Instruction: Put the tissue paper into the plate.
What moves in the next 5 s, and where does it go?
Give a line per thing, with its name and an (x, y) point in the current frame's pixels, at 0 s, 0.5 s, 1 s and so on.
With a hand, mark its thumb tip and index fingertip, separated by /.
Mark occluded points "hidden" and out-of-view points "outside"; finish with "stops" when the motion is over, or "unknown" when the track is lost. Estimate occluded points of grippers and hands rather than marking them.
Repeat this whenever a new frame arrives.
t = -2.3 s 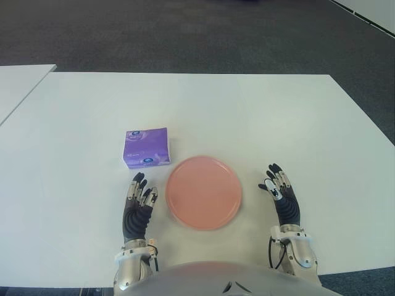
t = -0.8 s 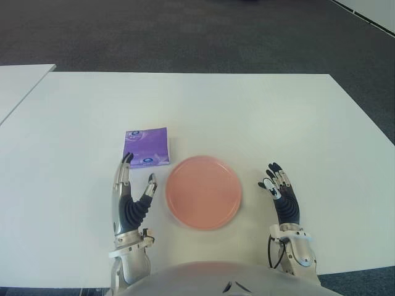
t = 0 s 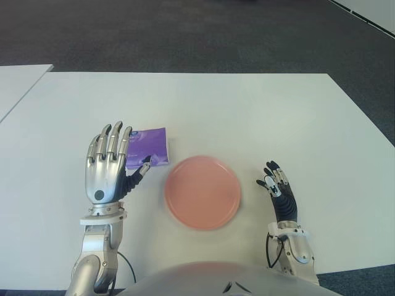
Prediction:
left robot hand: (149, 156)/(130, 127) (152, 147)/(137, 119) (157, 143)/(142, 115) (162, 142)/(147, 115) (165, 141)/(150, 116) (166, 141)/(151, 116) (166, 143)/(152, 118) (166, 146)/(152, 122) (166, 147)/(152, 124) stops

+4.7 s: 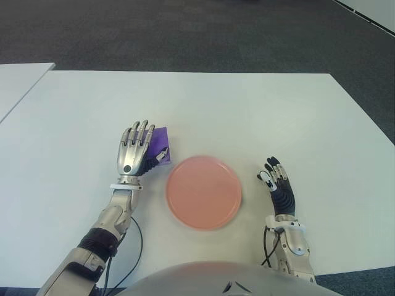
purple tissue pack: (147, 147) (148, 147) (148, 146) (147, 143) (147, 140) (147, 138) (148, 136) (147, 135) (145, 135) (143, 135) (141, 136)
left robot hand: (167, 147)/(154, 125) (169, 147)/(155, 124) (168, 146)/(155, 124) (167, 143)/(154, 122) (166, 139)/(152, 120) (166, 135)/(153, 118) (166, 132)/(153, 116) (165, 130)/(151, 115) (163, 130)/(148, 115) (160, 129)/(144, 115) (158, 130)/(141, 116)
right robot hand: (260, 171)/(272, 157) (259, 172)/(272, 157) (257, 173)/(270, 157) (259, 173)/(271, 158) (262, 173)/(271, 158) (264, 172)/(273, 158) (266, 171)/(276, 157) (268, 172)/(277, 159) (267, 173)/(277, 160) (267, 174)/(279, 160) (269, 175)/(281, 160)

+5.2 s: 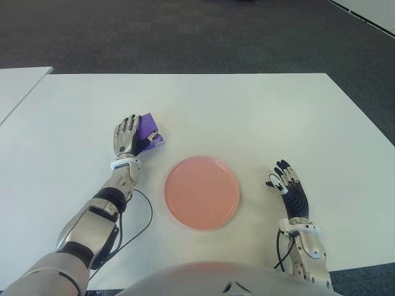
purple tissue pack: (140, 136) (139, 138) (138, 139) (137, 141) (137, 141) (136, 142) (140, 147) (143, 147) (143, 146) (142, 144) (141, 142)
left robot hand: (157, 130)/(140, 116) (156, 131)/(138, 120) (156, 132)/(136, 123) (156, 133)/(136, 124) (156, 134)/(136, 124) (156, 135)/(135, 125) (159, 142)/(138, 128) (159, 143)/(143, 124) (160, 142)/(146, 121) (159, 139)/(145, 118) (159, 137)/(145, 115)
right robot hand: (270, 175)/(282, 160) (283, 174)/(295, 159) (298, 173)/(311, 157) (298, 171)/(312, 155) (300, 169)/(318, 153) (298, 167)/(318, 152) (286, 166)/(305, 150) (282, 165)/(301, 150) (283, 166)/(302, 152) (282, 168)/(299, 153) (281, 169)/(297, 154)

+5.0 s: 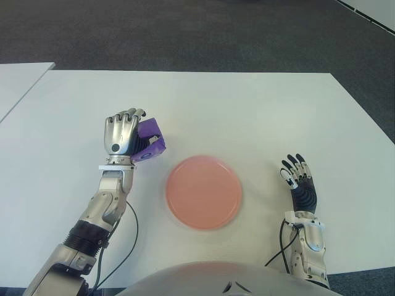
purple tissue pack: (141, 142) (143, 141) (147, 139) (154, 134) (163, 133) (175, 142) (180, 148) (185, 151) (192, 156) (194, 158) (197, 162)
left robot hand: (159, 137)/(145, 115) (161, 136)/(147, 113) (166, 134)/(151, 111) (174, 131)/(160, 105) (184, 130)/(170, 104) (196, 140)/(185, 113) (201, 146)/(190, 120) (207, 149)/(197, 122) (214, 156)/(204, 129) (217, 158)/(207, 131) (220, 162)/(210, 135)
right robot hand: (281, 169)/(297, 154) (281, 169)/(297, 154) (281, 169)/(297, 154) (280, 168)/(296, 153) (281, 168)/(297, 152) (281, 168)/(296, 151) (280, 170)/(293, 149) (277, 167)/(292, 147) stops

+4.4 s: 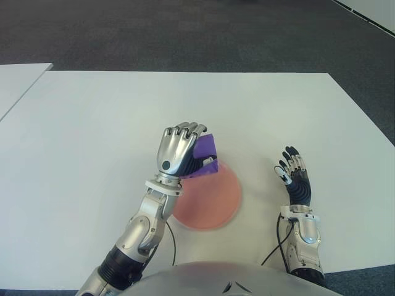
purple tissue pack: (194, 157) (197, 161) (198, 165) (193, 170) (188, 174) (186, 177) stops
left robot hand: (216, 157)/(206, 130) (219, 161)/(209, 134) (223, 164)/(212, 135) (227, 163)/(212, 127) (232, 162)/(212, 119) (233, 162)/(212, 115) (202, 146)/(177, 108) (173, 140)/(147, 115) (157, 151)/(141, 135) (141, 162)/(136, 154) (146, 164)/(138, 155)
right robot hand: (275, 166)/(291, 146) (275, 166)/(291, 146) (275, 166)/(291, 146) (274, 166)/(291, 146) (273, 165)/(290, 146) (249, 166)/(268, 147) (244, 162)/(266, 146) stops

